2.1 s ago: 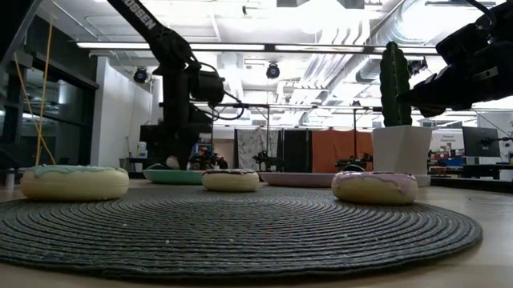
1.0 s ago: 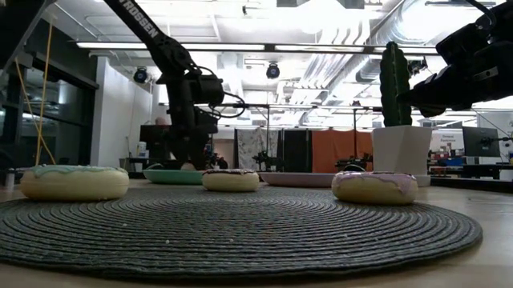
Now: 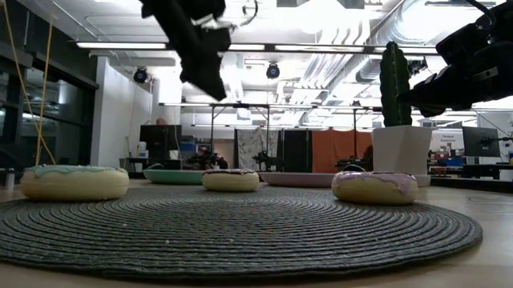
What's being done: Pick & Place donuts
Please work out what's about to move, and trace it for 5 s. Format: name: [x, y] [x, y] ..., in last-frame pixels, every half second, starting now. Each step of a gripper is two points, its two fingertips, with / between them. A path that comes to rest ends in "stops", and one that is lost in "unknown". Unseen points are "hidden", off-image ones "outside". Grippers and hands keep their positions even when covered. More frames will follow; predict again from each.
robot's left gripper: [219, 103]/[223, 101] [223, 68]/[223, 68] [170, 53]/[170, 53] [140, 40]/[140, 40] [128, 50]/[128, 50] [126, 67]/[126, 67] [131, 73]/[131, 73] stops
robot's right gripper: [397, 100]/[397, 100] [397, 100]/[397, 100] [397, 100]/[397, 100] [397, 100]/[397, 100] [397, 100]/[397, 100] [398, 100]/[397, 100] [398, 100]/[398, 101] [398, 101]/[398, 101] [398, 100]/[397, 100] [398, 100]/[397, 100] [394, 90]/[394, 90]

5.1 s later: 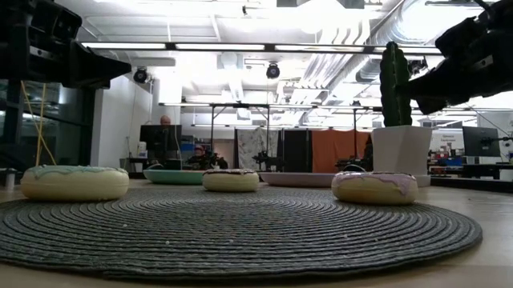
robot's right gripper: [395, 90]/[395, 91] [384, 72]/[384, 72] [375, 93]/[375, 93] [351, 108]/[351, 108] [375, 106]/[374, 107] [400, 128]/[398, 128] [367, 133]/[357, 133] [366, 152]/[358, 153] [373, 169]/[362, 170] [369, 185]/[358, 183] [369, 196]/[358, 193]

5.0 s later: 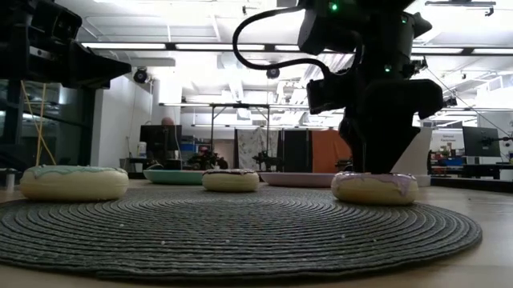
pink frosted donut: [374, 188] [374, 188] [372, 185] [327, 140] [272, 84] [276, 116] [277, 150] [277, 164] [278, 167] [278, 170] [278, 173]
robot's right gripper: [369, 196]/[358, 193] [369, 196]/[359, 193] [367, 195]/[360, 194] [326, 134]/[323, 140] [269, 89]/[275, 94] [275, 119]/[282, 121] [276, 152]/[286, 155] [279, 166]/[290, 169] [279, 166]/[292, 170] [276, 165]/[293, 170] [281, 147]/[296, 152]

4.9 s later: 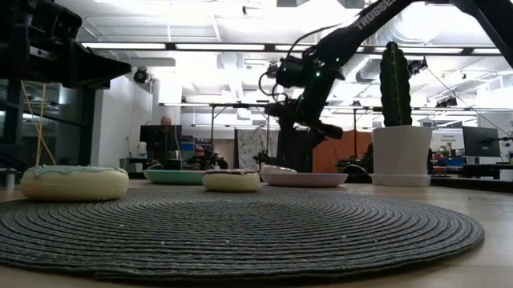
robot's right gripper: [281, 154]/[297, 159] [270, 111]/[282, 120] [242, 51]/[250, 66] [245, 41]/[243, 54] [257, 101]/[249, 103] [249, 139]/[240, 136] [242, 148]/[235, 146] [228, 163]/[225, 160] [237, 168]/[234, 166] [232, 176]/[230, 173] [228, 185]/[227, 183]

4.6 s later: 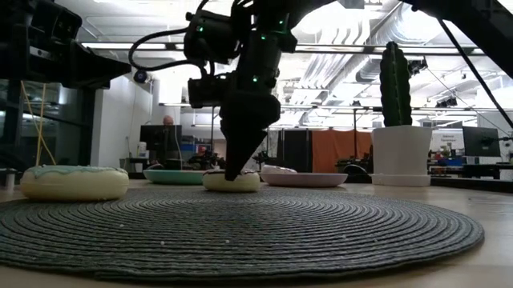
chocolate frosted donut: [231, 180] [232, 180] [233, 181] [234, 170] [234, 153] [250, 144] [280, 142] [301, 144] [312, 159] [312, 168] [310, 169]
robot's right gripper: [229, 180]/[227, 177] [228, 185]/[227, 183] [230, 194]/[230, 192] [230, 194]/[230, 192] [226, 172]/[226, 171] [241, 140]/[245, 141] [263, 147]/[271, 148] [291, 151]/[299, 151] [299, 164]/[307, 164] [298, 175]/[305, 175] [294, 175]/[305, 174]

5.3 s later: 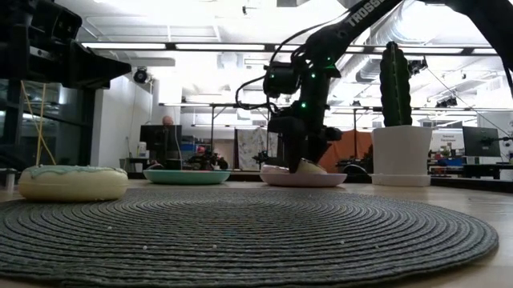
robot's right gripper: [292, 173]/[306, 173] [293, 153]/[308, 154] [286, 86]/[293, 93] [295, 66]/[280, 75] [202, 61]/[191, 68] [111, 88]/[113, 92] [70, 131]/[78, 126] [73, 151]/[83, 141] [55, 144]/[79, 141] [62, 161]/[83, 154] [45, 177]/[70, 166]

